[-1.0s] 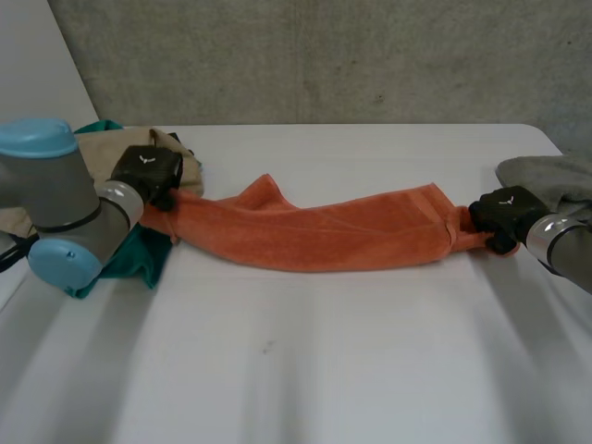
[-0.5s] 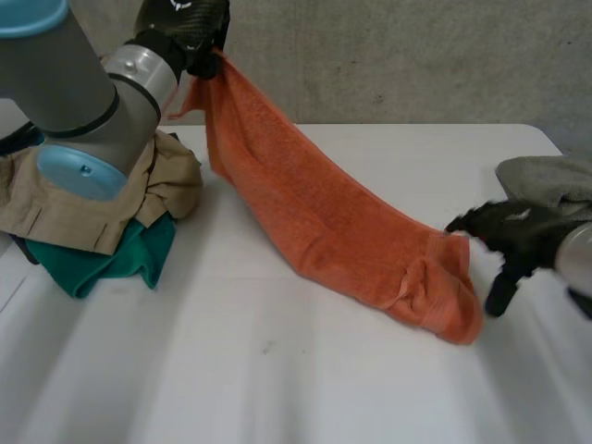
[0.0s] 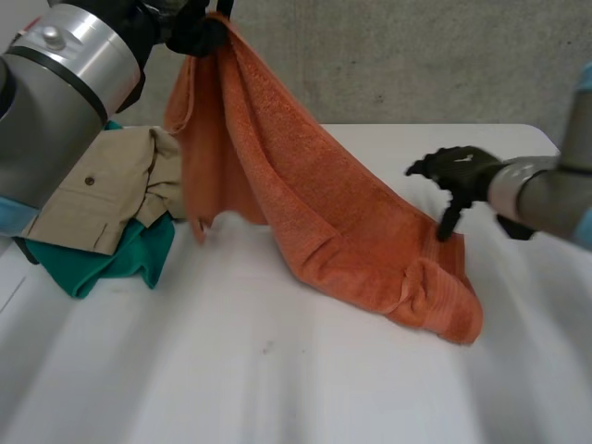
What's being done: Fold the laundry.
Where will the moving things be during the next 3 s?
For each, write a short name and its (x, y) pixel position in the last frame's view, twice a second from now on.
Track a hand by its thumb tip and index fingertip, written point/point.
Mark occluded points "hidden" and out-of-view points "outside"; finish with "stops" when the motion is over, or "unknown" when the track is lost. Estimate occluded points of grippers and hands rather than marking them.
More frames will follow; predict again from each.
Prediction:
orange towel: (310, 199) (310, 87) (330, 165) (336, 198) (338, 209) (350, 229) (364, 252)
left robot hand: (220, 35)/(223, 16) outside (195, 204)/(204, 186) (187, 233)/(197, 211) (177, 269)/(189, 243) (176, 270)/(190, 245) (178, 261)/(192, 239)
right robot hand: (442, 237)/(407, 173) outside (491, 228)/(483, 212) (492, 239)/(485, 224) (494, 253)/(487, 238) (520, 264)/(510, 253) (551, 275)/(538, 266)

